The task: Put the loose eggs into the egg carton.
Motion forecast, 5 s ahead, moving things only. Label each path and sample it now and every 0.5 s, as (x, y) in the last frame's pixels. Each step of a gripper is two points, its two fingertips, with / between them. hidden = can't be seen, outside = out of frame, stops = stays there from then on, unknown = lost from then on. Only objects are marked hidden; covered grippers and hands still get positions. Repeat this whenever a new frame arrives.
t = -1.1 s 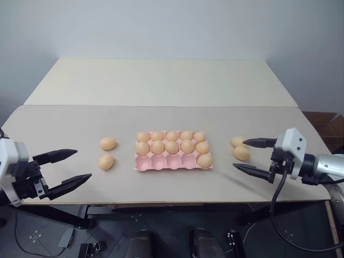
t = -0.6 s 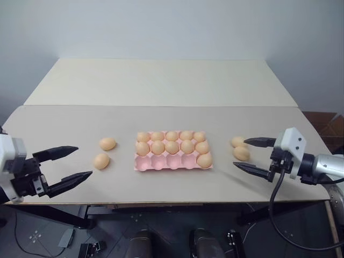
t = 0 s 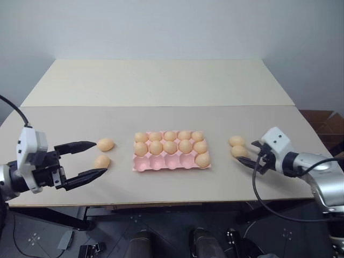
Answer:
light brown egg: (240, 153) (226, 150) (197, 148) (185, 159) (186, 160) (184, 159) (184, 159) hidden hidden (185, 160) (183, 159)
light brown egg: (237, 142) (237, 142) hidden (235, 142) (237, 146) (234, 147) (228, 146) (196, 148) (170, 152) (169, 161) (167, 160)
left gripper: (97, 144)/(107, 169) (97, 143)/(108, 168) (96, 141)/(108, 166) (97, 140)/(108, 164) (94, 137)/(106, 162) (93, 137)/(105, 160) (94, 136)/(106, 160) (93, 138)/(105, 162) (92, 140)/(105, 164) (92, 141)/(105, 164) (76, 152)/(91, 171)
right gripper: (251, 144)/(236, 157) (231, 144)/(218, 154) (200, 140)/(189, 153) (198, 144)/(186, 164) (243, 141)/(231, 160) (256, 145)/(243, 161) (232, 139)/(219, 152) (198, 141)/(187, 154) (172, 140)/(162, 155) (181, 128)/(170, 150) (223, 144)/(217, 167)

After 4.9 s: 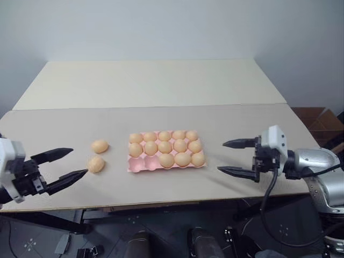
light brown egg: (96, 164) (99, 163) (101, 163) (107, 157) (131, 148) (145, 155) (154, 160) stops
light brown egg: (99, 146) (103, 145) (103, 145) (103, 145) hidden hidden (104, 145) (105, 144) (103, 144) (113, 149) (141, 155)
left gripper: (74, 149)/(88, 170) (84, 164)/(103, 177) (95, 155)/(114, 164) (108, 150)/(120, 155) (118, 137)/(129, 147) (100, 141)/(114, 155) (73, 151)/(92, 167) (71, 150)/(91, 164) (98, 137)/(114, 146) (113, 143)/(123, 149) (146, 147)/(153, 157)
right gripper: (223, 144)/(217, 168) (224, 141)/(219, 164) (224, 140)/(218, 164) (225, 139)/(217, 164) (223, 139)/(214, 163) (221, 139)/(212, 162) (219, 139)/(211, 163) (218, 139)/(211, 164) (217, 139)/(210, 164) stops

